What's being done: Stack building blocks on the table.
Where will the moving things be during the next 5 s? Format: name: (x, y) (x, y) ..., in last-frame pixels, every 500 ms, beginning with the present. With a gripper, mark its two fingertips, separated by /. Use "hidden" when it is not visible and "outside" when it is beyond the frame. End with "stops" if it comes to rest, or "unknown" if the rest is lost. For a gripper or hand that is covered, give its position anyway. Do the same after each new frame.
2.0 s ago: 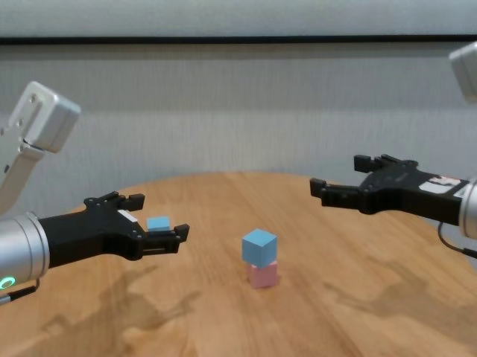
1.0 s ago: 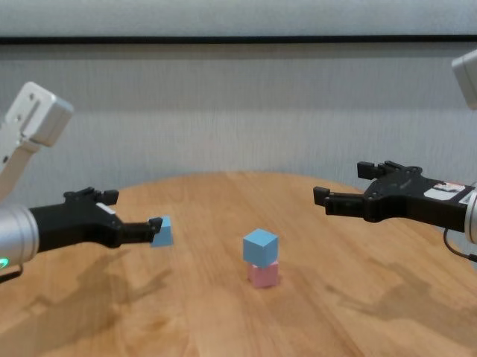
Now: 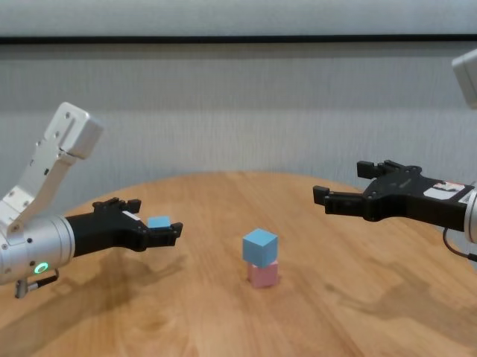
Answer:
robot's left gripper: (140, 204)/(178, 225) (133, 209)/(173, 229) (126, 207)/(168, 226) (133, 209)/(175, 228) (139, 212)/(180, 230) (139, 214)/(180, 232) (140, 214)/(181, 231) (140, 213)/(180, 230) (143, 215)/(177, 229) (148, 217)/(173, 227) (148, 216)/(171, 226)

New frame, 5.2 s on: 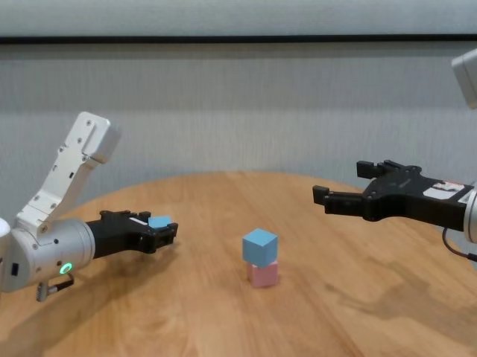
light blue cube: (161, 231) (161, 212) (161, 193) (169, 185) (189, 194) (212, 196) (235, 203) (254, 209) (262, 215) stops
robot's left gripper: (147, 213)/(170, 223) (139, 198)/(162, 208) (142, 170)/(165, 183) (161, 165)/(183, 181) (183, 172)/(205, 188) (206, 173)/(229, 189) (229, 177)/(252, 194) (245, 184)/(268, 202) (254, 189)/(277, 207) (258, 193)/(280, 211) (255, 193)/(278, 211)

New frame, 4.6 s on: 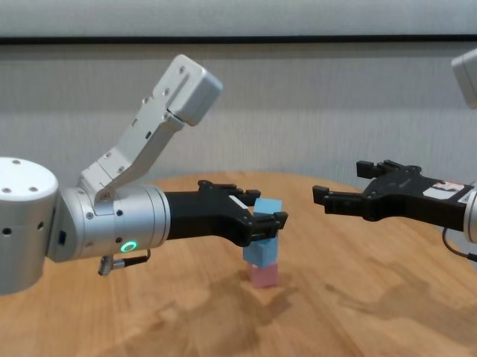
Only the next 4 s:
robot's left gripper: (257, 193)/(280, 211) (255, 193)/(277, 211) (255, 192)/(278, 210) (254, 194)/(277, 212) (253, 197)/(276, 215) (251, 192)/(279, 214) (239, 166)/(278, 195) (209, 145)/(252, 174) (188, 141)/(230, 169)

